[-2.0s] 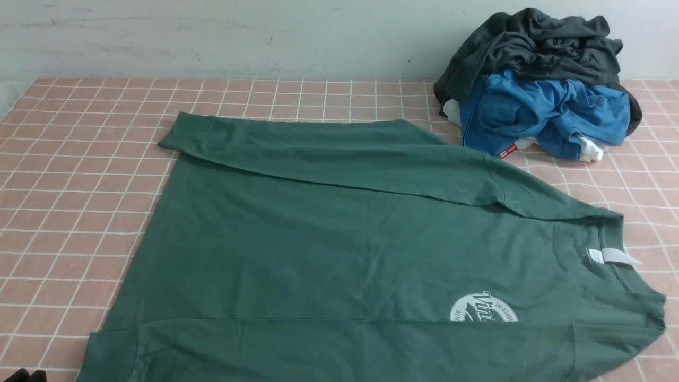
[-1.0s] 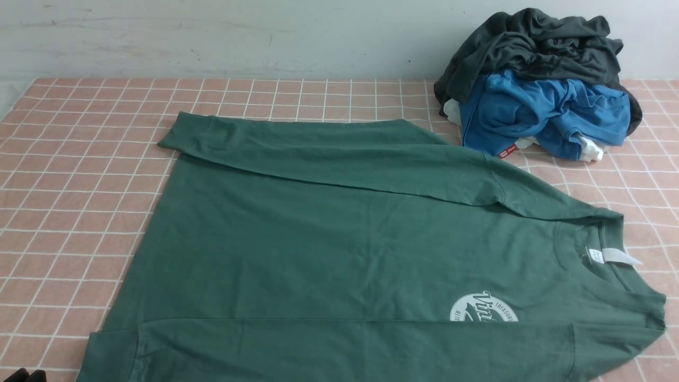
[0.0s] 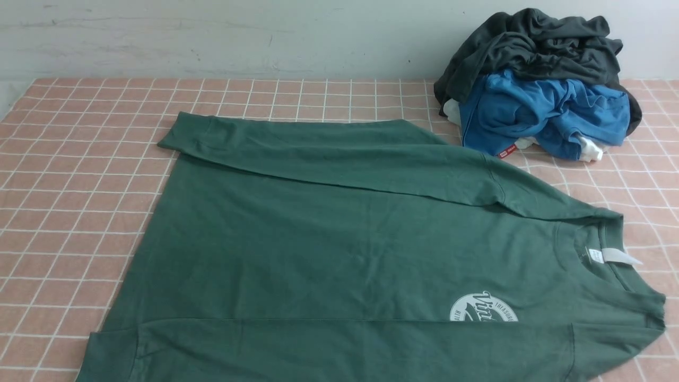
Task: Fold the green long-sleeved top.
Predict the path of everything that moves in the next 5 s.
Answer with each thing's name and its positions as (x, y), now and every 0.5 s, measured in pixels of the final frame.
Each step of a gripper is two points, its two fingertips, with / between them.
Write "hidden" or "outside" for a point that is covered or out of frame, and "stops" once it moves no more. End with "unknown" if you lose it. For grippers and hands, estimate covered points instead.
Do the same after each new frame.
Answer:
robot's left gripper: outside (78, 289)/(79, 289) (77, 348)/(114, 341) (104, 338)/(106, 338) (115, 194)/(117, 194) (150, 154)/(175, 153) (161, 141)/(185, 135) (155, 133)/(157, 133) (117, 217)/(118, 218) (101, 205)/(126, 209) (69, 134)/(95, 135)
robot's right gripper: outside (642, 346)/(642, 346) (547, 351)/(547, 351) (545, 347)/(545, 347) (546, 343)/(546, 343) (546, 343)/(546, 343) (545, 344)/(545, 344) (546, 343)/(546, 343) (557, 325)/(557, 325) (556, 329)/(556, 329) (496, 228)/(514, 222)

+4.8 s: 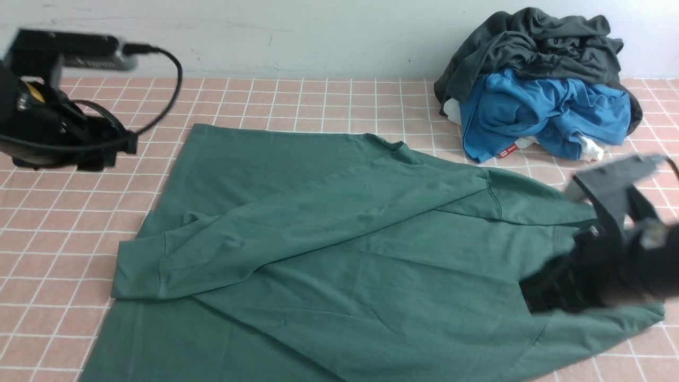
robot's left gripper: (78, 154)/(109, 156) (65, 127)/(89, 127) (67, 130)/(90, 130) (73, 160)/(96, 161) (125, 246)/(154, 270) outside outside outside (91, 364)/(91, 364) (89, 356)/(89, 356) (98, 355)/(98, 355)
robot's right gripper: (529, 293)/(534, 291) (490, 206)/(515, 198) (507, 214)/(508, 214) (533, 212)/(537, 210) (497, 180)/(524, 172) (495, 317)/(515, 296) (490, 311)/(509, 291) (490, 310)/(509, 290) (483, 349)/(495, 318) outside/(511, 373) (526, 380)/(525, 360)

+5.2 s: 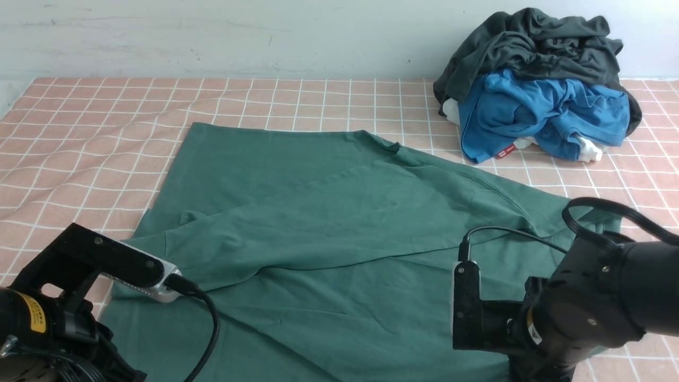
green long-sleeved top: (350, 267) (349, 267) (349, 267) (349, 267) (356, 254) (374, 219) (385, 200) (386, 203) (382, 203) (373, 205) (363, 207)
robot's left gripper: (102, 357)/(102, 357) (103, 352)/(112, 357) outside outside (85, 308)/(85, 308) (145, 118)/(145, 119) (204, 124)/(213, 127) (155, 94)/(191, 107) (232, 137)/(248, 140) (213, 206)/(226, 210) (170, 197)/(184, 200)
robot's right gripper: (526, 380)/(526, 364) (562, 331)/(562, 330) (541, 338)/(541, 337) (539, 339)/(539, 338) (550, 347)/(550, 346) (536, 199)/(537, 198) (514, 169)/(517, 166) (476, 129)/(489, 122) (400, 155)/(400, 155) (430, 93)/(435, 91) (563, 213)/(570, 212)

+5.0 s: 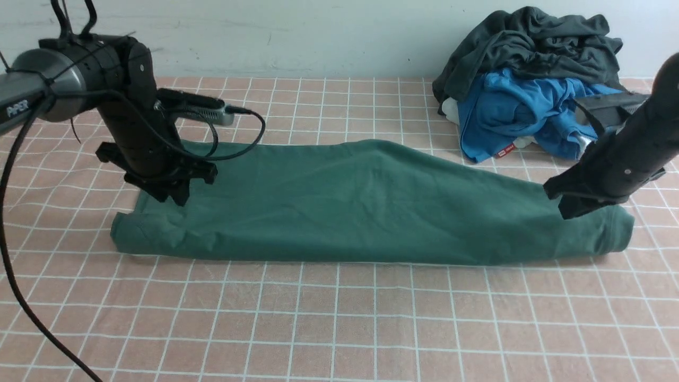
green long-sleeved top: (363, 207) (361, 207) (361, 206) (374, 203) (411, 200) (364, 208) (354, 209) stops
robot's left gripper: (170, 197)/(184, 200) (132, 237)/(148, 239) (97, 130)/(117, 131) (33, 232)/(57, 236) (54, 273)/(77, 276) (76, 275)/(98, 279) (79, 276)/(101, 281) (80, 273)/(102, 277) outside outside outside
robot's right gripper: (563, 213)/(570, 212) (593, 222)/(603, 222) (581, 236)/(627, 240) (643, 196)/(647, 196) (488, 80)/(492, 80) (261, 160)/(277, 157) (304, 181)/(314, 177) (246, 184)/(246, 184) outside outside (531, 333)/(531, 333)

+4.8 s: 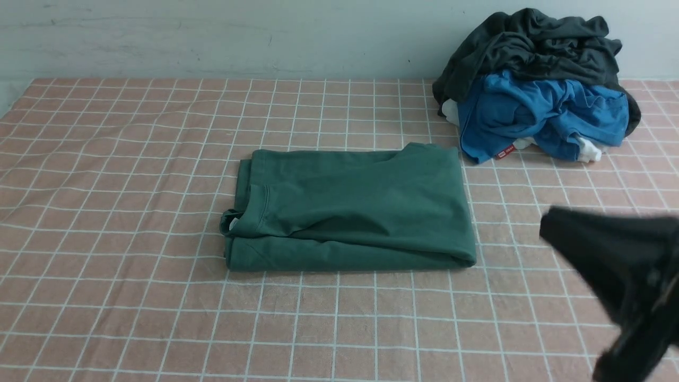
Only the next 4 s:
robot's left gripper: outside outside outside outside outside (33, 357)/(33, 357) outside stops
robot's right gripper: (551, 213)/(551, 213) outside (669, 352)/(669, 352) outside stops

